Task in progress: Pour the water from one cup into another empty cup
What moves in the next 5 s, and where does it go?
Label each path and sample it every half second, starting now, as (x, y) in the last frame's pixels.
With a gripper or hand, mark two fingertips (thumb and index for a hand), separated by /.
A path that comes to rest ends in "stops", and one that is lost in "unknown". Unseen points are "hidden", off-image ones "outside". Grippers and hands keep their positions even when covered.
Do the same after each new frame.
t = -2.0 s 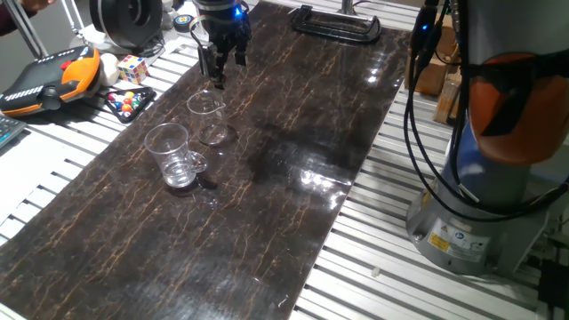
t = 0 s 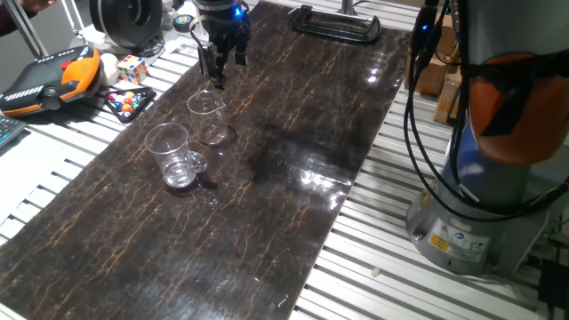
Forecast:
clear glass mug with handle: (173, 156) (173, 156) (173, 156) (173, 156) (173, 156) (173, 156) (173, 156) (173, 156) (173, 157) (167, 168) (152, 194)
hand on the left: outside outside outside outside outside outside outside outside (137, 126)/(148, 132) (141, 142)/(151, 149) (128, 167)/(140, 174)
gripper: (220, 87)/(241, 64) (220, 87)/(241, 64) (220, 87)/(241, 64) (221, 86)/(241, 68) (226, 84)/(237, 76) (231, 80)/(231, 80) (231, 80)/(231, 80) (230, 79)/(230, 79) (228, 79)/(228, 79) (223, 78)/(223, 78) (221, 78)/(221, 78)

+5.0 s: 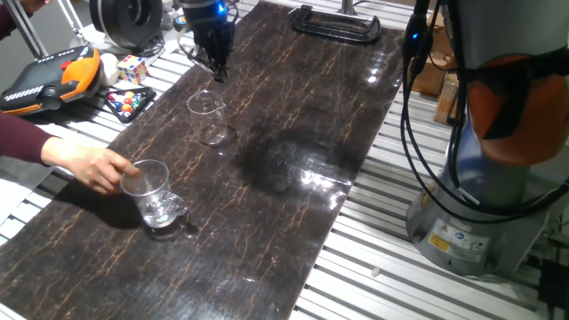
hand on the left: (128, 167)/(140, 174) (59, 153)/(73, 163) outside outside outside outside outside outside outside outside outside
gripper: (221, 78)/(221, 78) (219, 77)/(219, 77) (219, 77)/(219, 77) (218, 83)/(218, 83) (213, 91)/(213, 91) (211, 98)/(211, 98) (209, 106)/(209, 106) (208, 109)/(208, 109) stops

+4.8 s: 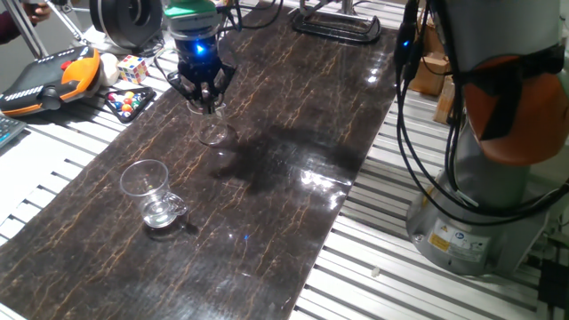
gripper: (207, 111)/(207, 111) (206, 112)/(209, 111) (208, 111)/(208, 111) (209, 113)/(209, 113) (210, 120)/(210, 120) (210, 125)/(210, 125) (210, 125)/(210, 125) (209, 125)/(209, 125) (207, 124)/(207, 124) (203, 127)/(203, 127) (201, 131)/(201, 131)

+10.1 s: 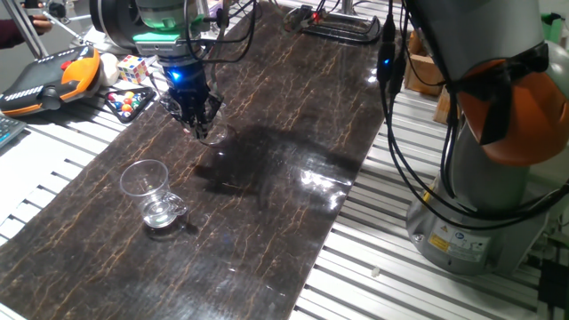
hand on the right: (40, 22)/(51, 22) (40, 22)/(51, 22) (40, 22)/(51, 22) (40, 22)/(51, 22) (39, 22)/(50, 22) (40, 21)/(51, 20) (47, 14)/(58, 12) (50, 10)/(61, 7) (52, 9)/(63, 6) (50, 11)/(61, 10) (48, 14)/(60, 14)
gripper: (199, 135)/(199, 135) (199, 135)/(199, 135) (199, 135)/(199, 135) (199, 135)/(199, 135) (197, 133)/(197, 133) (196, 136)/(196, 136) (196, 136)/(196, 136) (196, 136)/(196, 136) (196, 136)/(196, 136) (189, 142)/(189, 142) (179, 147)/(185, 148)

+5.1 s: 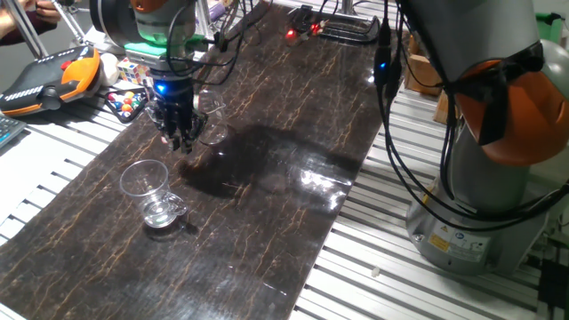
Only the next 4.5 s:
hand on the left: (28, 11)/(26, 2) (31, 12)/(29, 3) (32, 13)/(31, 4) (32, 13)/(33, 5) (33, 13)/(35, 6) (32, 14)/(36, 7) stops
hand on the right: (47, 14)/(60, 15) (45, 16)/(57, 19) (43, 19)/(56, 22) (42, 21)/(54, 24) (41, 23)/(53, 27) (40, 25)/(53, 30) (40, 27)/(52, 32) stops
gripper: (178, 147)/(185, 149) (166, 150)/(184, 157) (158, 156)/(181, 163) (155, 164)/(179, 170) (151, 170)/(180, 176) (149, 176)/(179, 183) (148, 180)/(179, 187) (145, 183)/(178, 190) (145, 184)/(177, 192) (144, 189)/(177, 196)

